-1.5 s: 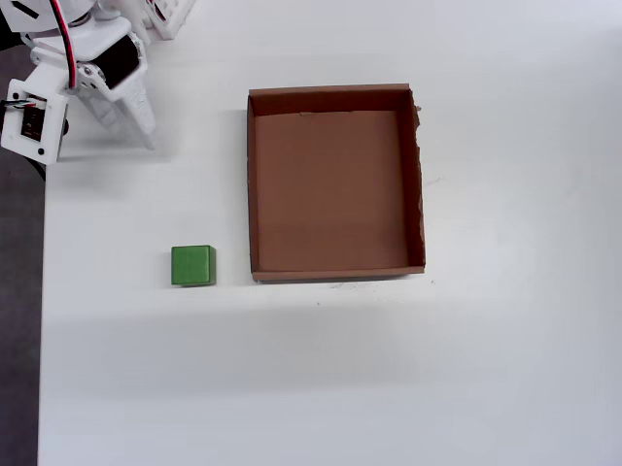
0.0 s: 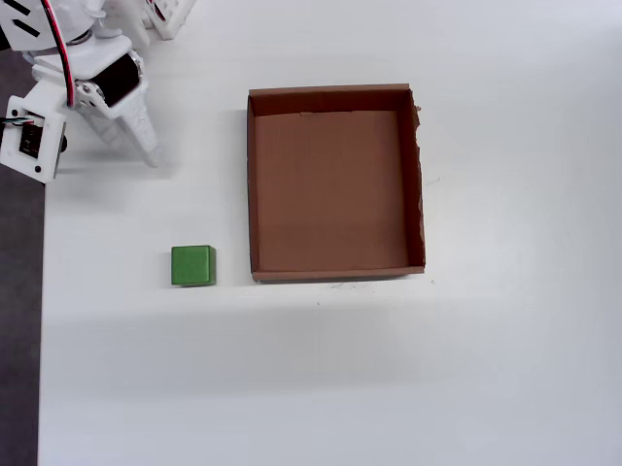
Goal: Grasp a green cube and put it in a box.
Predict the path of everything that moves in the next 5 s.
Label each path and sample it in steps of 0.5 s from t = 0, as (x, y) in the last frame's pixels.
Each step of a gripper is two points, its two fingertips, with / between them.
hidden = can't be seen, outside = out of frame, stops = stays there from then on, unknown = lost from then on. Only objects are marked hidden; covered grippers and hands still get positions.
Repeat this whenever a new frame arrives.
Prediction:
gripper: (108, 135)/(117, 142) (101, 134)/(111, 141) (97, 145)/(109, 151) (114, 196)/(127, 200) (125, 207)/(143, 211) (140, 235)/(158, 239) (158, 254)/(175, 257) (161, 250)/(178, 253) (162, 249)/(177, 251) (163, 249)/(173, 250) (164, 253)/(167, 253)

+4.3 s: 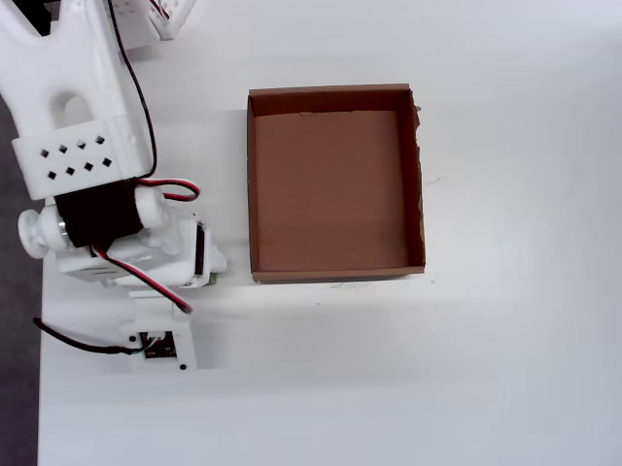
green cube: (194, 265) (191, 265) (191, 265) (200, 241) (252, 181) (307, 156) (327, 170) (326, 183) (323, 187) stops
gripper: (163, 249)/(175, 250) (163, 252)/(169, 252) (163, 252)/(166, 252) (160, 223)/(162, 223) (209, 165)/(211, 165) (262, 122)/(263, 122) (285, 149)/(287, 149) (285, 152)/(286, 151) (255, 164)/(264, 164) (119, 113)/(129, 117) (116, 101)/(123, 105)

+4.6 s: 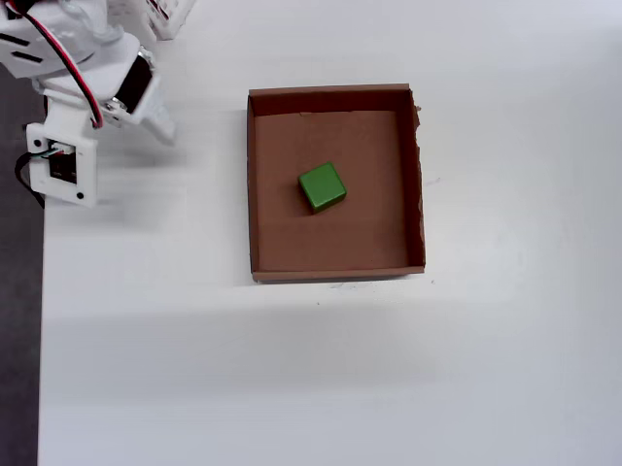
gripper: (114, 105)/(123, 109) (113, 100)/(120, 105) (106, 93)/(113, 98) stops

